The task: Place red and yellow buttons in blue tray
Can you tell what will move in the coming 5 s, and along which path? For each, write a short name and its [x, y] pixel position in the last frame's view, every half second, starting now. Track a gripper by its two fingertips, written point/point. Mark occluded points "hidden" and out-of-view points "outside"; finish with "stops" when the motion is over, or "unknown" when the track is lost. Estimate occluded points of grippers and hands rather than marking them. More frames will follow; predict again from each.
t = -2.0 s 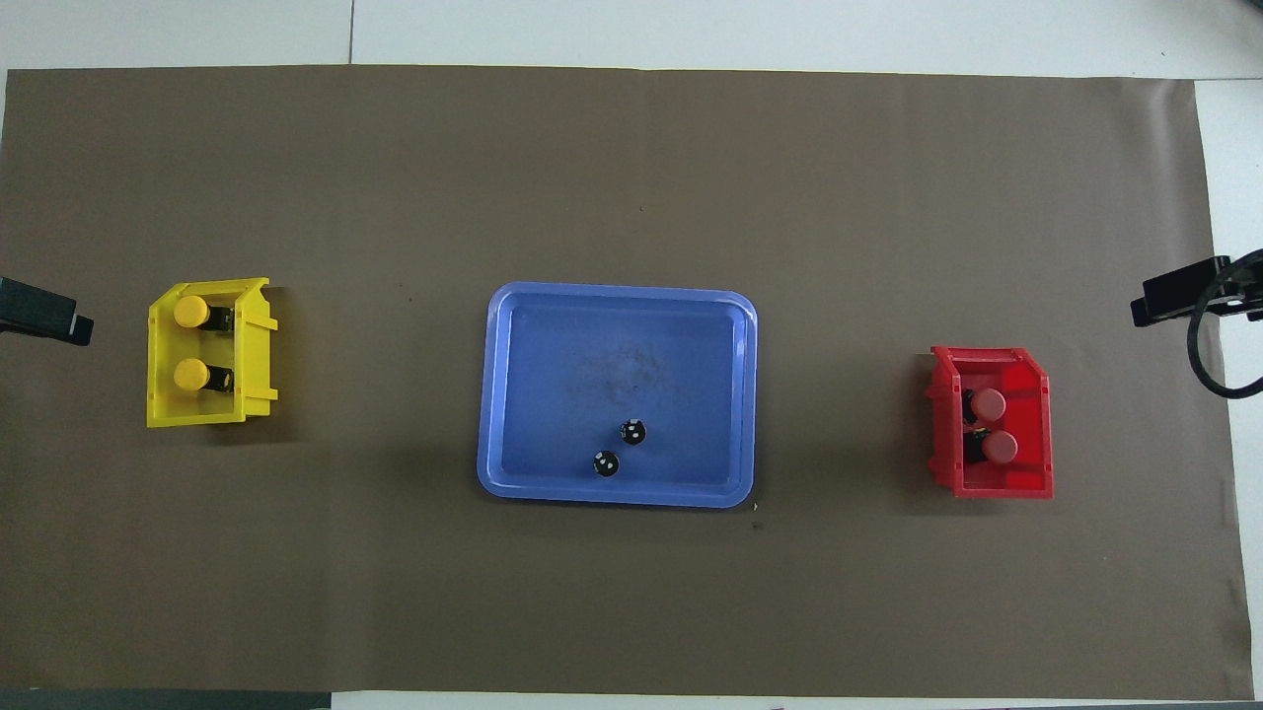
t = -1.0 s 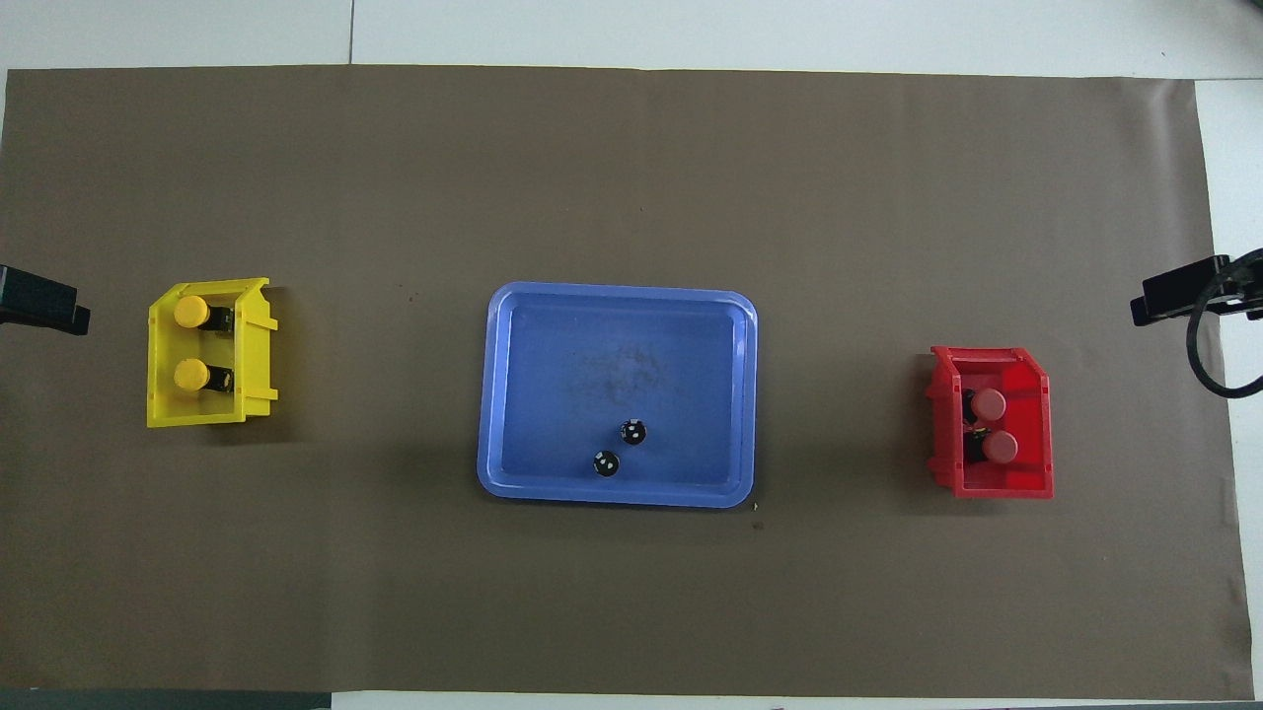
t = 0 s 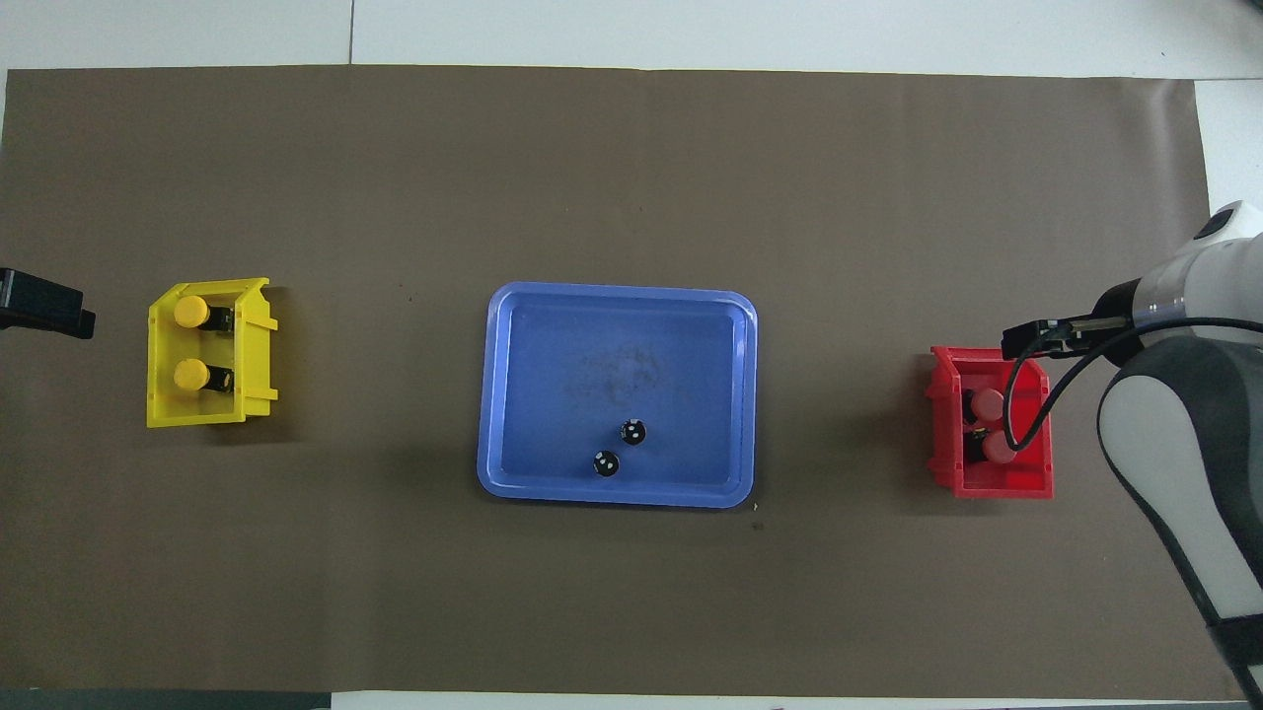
red button: [985, 404] [985, 404] [985, 404] [985, 404] [985, 404] [985, 404] [985, 404] [985, 404] [994, 395] [906, 327] hidden
robot's left gripper: [79, 324]/outside [85, 334]/outside [84, 339]/outside [84, 338]/outside [87, 339]/outside [87, 338]/outside [88, 340]/outside [89, 354]/outside [88, 356]/outside [91, 339]/outside [183, 328]/[115, 332]
robot's right gripper: [1077, 344]/[1008, 348] [1031, 370]/[974, 373] [1021, 385]/[969, 387] [1016, 394]/[967, 396] [1015, 396]/[967, 399] [1021, 400]/[973, 402] [1018, 402]/[973, 404] [1008, 403]/[976, 405] [1025, 391]/[992, 394] [950, 314]/[912, 317] [690, 333]/[656, 332]

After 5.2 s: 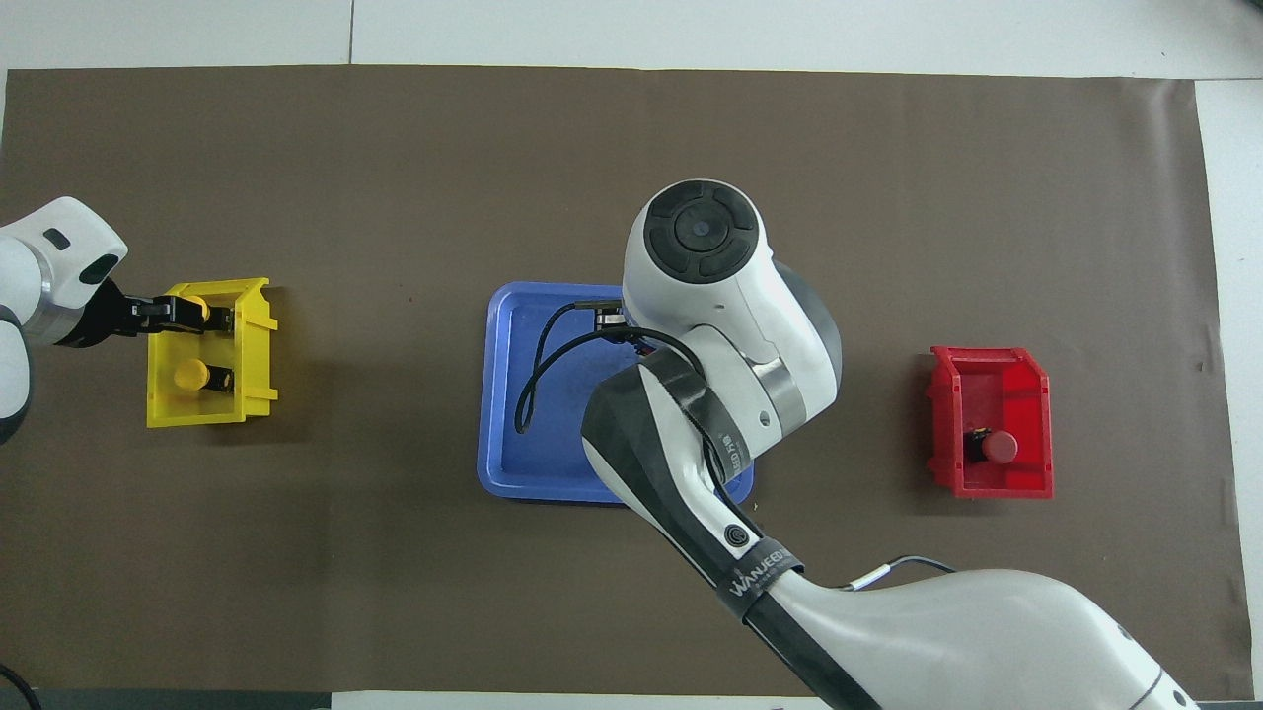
red button: [993, 446] [993, 446] [993, 446] [993, 446] [993, 446] [993, 446] [993, 446] [993, 446] [998, 435] [967, 389] [865, 328]
yellow button: [201, 314] [201, 314] [201, 314] [201, 314] [190, 309] [201, 295] [373, 301] [567, 330] [569, 338] stops
robot's left gripper: [199, 317]/[136, 320] [218, 303]/[159, 305] [221, 303]/[164, 305] [213, 304]/[165, 306] [200, 305]/[167, 307] [139, 265]/[100, 268] [383, 286]/[345, 292] [573, 315]/[539, 321] [578, 320]/[546, 326] [580, 327]/[541, 334] [524, 319]/[445, 334]
robot's right gripper: [665, 344]/[632, 343] [659, 354]/[627, 354] [718, 320]/[660, 318] [1012, 355]/[948, 362] [1042, 431]/[992, 439] [1028, 434]/[978, 442] [1027, 434]/[978, 442] [1020, 439]/[976, 446] [1015, 434]/[984, 439] [1026, 380]/[992, 386] [883, 314]/[846, 315]

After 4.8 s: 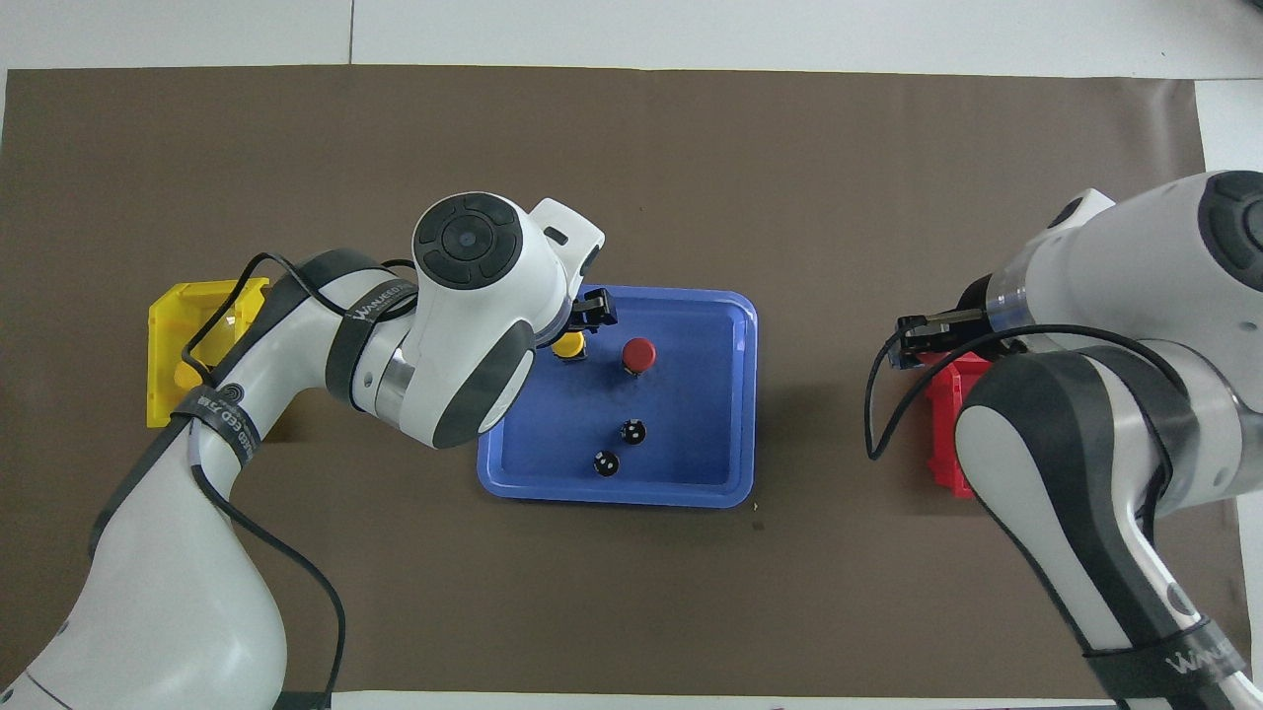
red button: [928, 353] [800, 315] [728, 332] [719, 353] stops
yellow button: [201, 377] hidden [201, 377] [201, 377] [201, 377] [201, 377] [201, 377] [201, 377] [175, 347] [288, 310] [487, 336]
robot's left gripper: [584, 322]/[514, 337] [411, 304]/[327, 311] [185, 292]/[95, 288] [168, 317]/[98, 317] [200, 360]/[138, 360] [209, 369]/[150, 371] [216, 368]/[159, 372] [216, 373]/[184, 376] [190, 348]/[156, 350] [310, 302]/[274, 307] [505, 328]/[472, 333]
robot's right gripper: [942, 340]/[905, 343] [813, 303]/[776, 302] [748, 319]/[714, 318] [740, 348]/[708, 348] [742, 354]/[711, 354] [761, 340]/[694, 340] [917, 278]/[828, 261] [1133, 288]/[1026, 265] [1249, 304]/[1133, 291] [1256, 315]/[1146, 306] [1251, 321]/[1141, 312]

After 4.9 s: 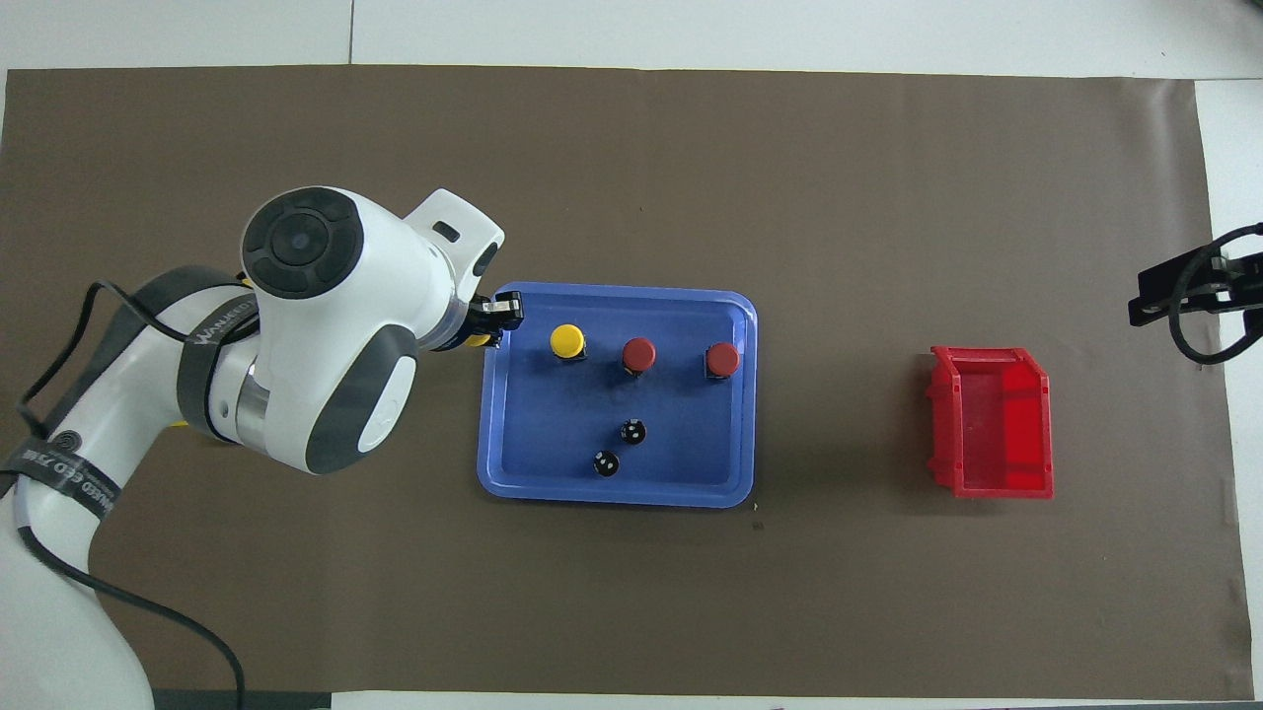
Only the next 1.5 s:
yellow button: [481, 333] [513, 352] stops
robot's left gripper: [491, 324]/[457, 330] [525, 345]/[494, 350] [534, 351]/[492, 359] [496, 313]/[420, 329]

